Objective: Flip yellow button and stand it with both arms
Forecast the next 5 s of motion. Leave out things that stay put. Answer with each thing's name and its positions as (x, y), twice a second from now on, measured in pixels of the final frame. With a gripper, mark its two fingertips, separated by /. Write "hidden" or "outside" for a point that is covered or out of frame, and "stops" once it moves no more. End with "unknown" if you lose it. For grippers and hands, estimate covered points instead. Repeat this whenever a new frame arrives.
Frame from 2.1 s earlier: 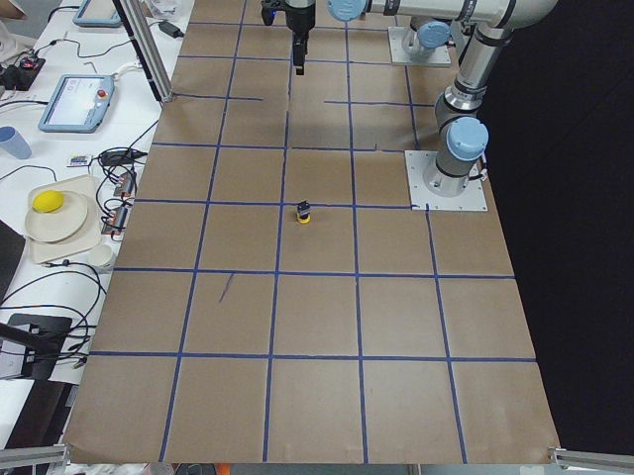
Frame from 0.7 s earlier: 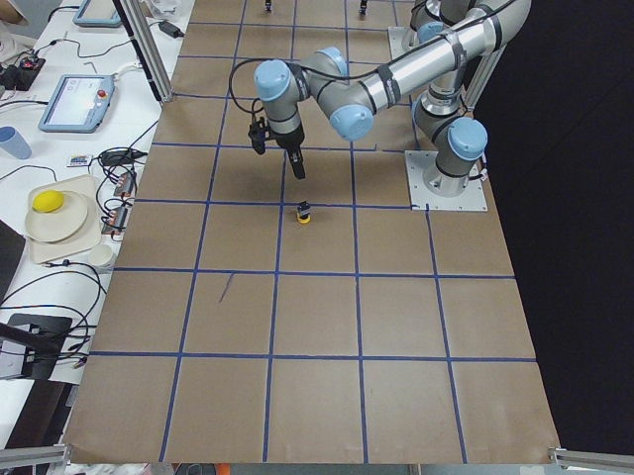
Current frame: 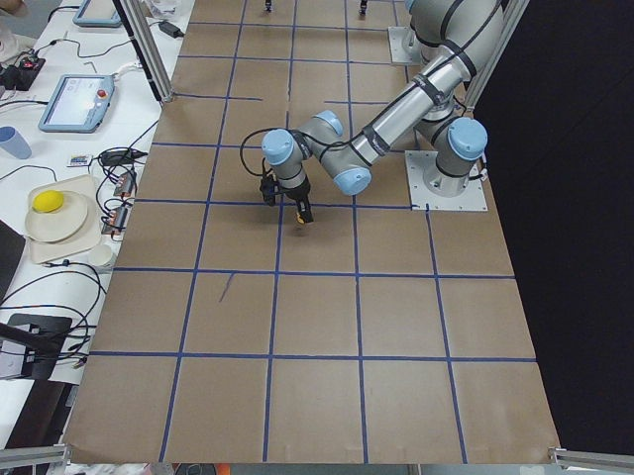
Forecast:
yellow push button with black body: (303, 212) hidden hidden hidden hidden (289, 2) hidden hidden hidden hidden hidden
gripper: (308, 222)/(306, 212) (307, 188)/(305, 181) (306, 155)/(304, 150) (305, 120)/(303, 118) (299, 69)/(297, 68) (294, 18)/(292, 19) (296, 1)/(294, 3) outside outside outside outside

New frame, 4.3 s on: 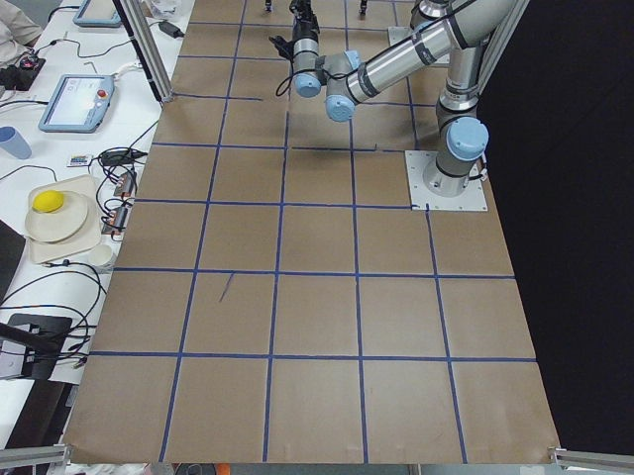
gripper: outside outside outside outside outside outside (302, 30)/(301, 25) (307, 45)/(307, 40) (314, 64)/(314, 57) (312, 71)/(312, 64) (309, 74)/(309, 67)

